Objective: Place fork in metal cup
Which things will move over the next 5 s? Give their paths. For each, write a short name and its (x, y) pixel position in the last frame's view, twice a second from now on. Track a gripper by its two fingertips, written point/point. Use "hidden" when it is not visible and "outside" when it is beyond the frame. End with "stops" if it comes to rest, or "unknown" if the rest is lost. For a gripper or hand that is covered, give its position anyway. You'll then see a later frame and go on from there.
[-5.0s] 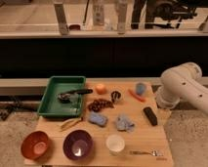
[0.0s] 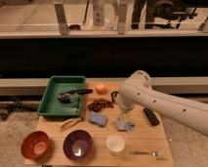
metal fork: (147, 153) (147, 153) (147, 153) (147, 153) (147, 153) (147, 153) (147, 153) (146, 151) (145, 149) (144, 147) (143, 146)
robot's right gripper: (124, 119)/(116, 97) (135, 123)/(127, 100) (149, 133)/(143, 110) (145, 141)/(140, 118) (145, 146)/(141, 122) (148, 150)/(142, 126) (148, 154)/(142, 130) (148, 152)/(143, 133) (147, 145)/(145, 140) (145, 143)/(145, 140) (145, 142)/(145, 139)

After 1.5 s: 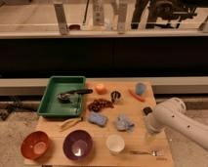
metal fork: (147, 153) (147, 153) (147, 153) (147, 153) (146, 151) (145, 149) (144, 147) (143, 146) (142, 142) (141, 138) (140, 134)
robot's right gripper: (145, 141)/(140, 118) (145, 146)/(141, 122) (148, 150)/(142, 126) (148, 154)/(142, 130) (148, 152)/(143, 133) (147, 145)/(145, 140) (145, 143)/(145, 140) (145, 142)/(145, 139) (146, 138)/(145, 135) (144, 133)/(143, 130) (143, 129)/(142, 127)

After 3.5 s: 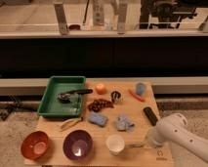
metal fork: (143, 146) (142, 142) (141, 138) (140, 134) (139, 131) (138, 127) (137, 123) (136, 119) (135, 116) (134, 112) (133, 108)
robot's right gripper: (145, 142)/(145, 139) (146, 138)/(145, 135) (144, 133)/(143, 130) (143, 129)/(142, 127) (141, 127)/(140, 123) (141, 121)/(140, 119) (141, 117)/(140, 114) (141, 113)/(140, 111) (138, 110)/(138, 108) (136, 108)/(135, 107) (133, 107)/(132, 105)

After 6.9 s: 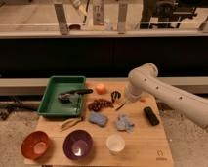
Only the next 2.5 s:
metal fork: (126, 102) (125, 98) (125, 93) (124, 89) stops
robot's right gripper: (126, 100)/(125, 99) (125, 96)/(125, 95) (125, 90)/(124, 89) (123, 87)/(122, 86) stops

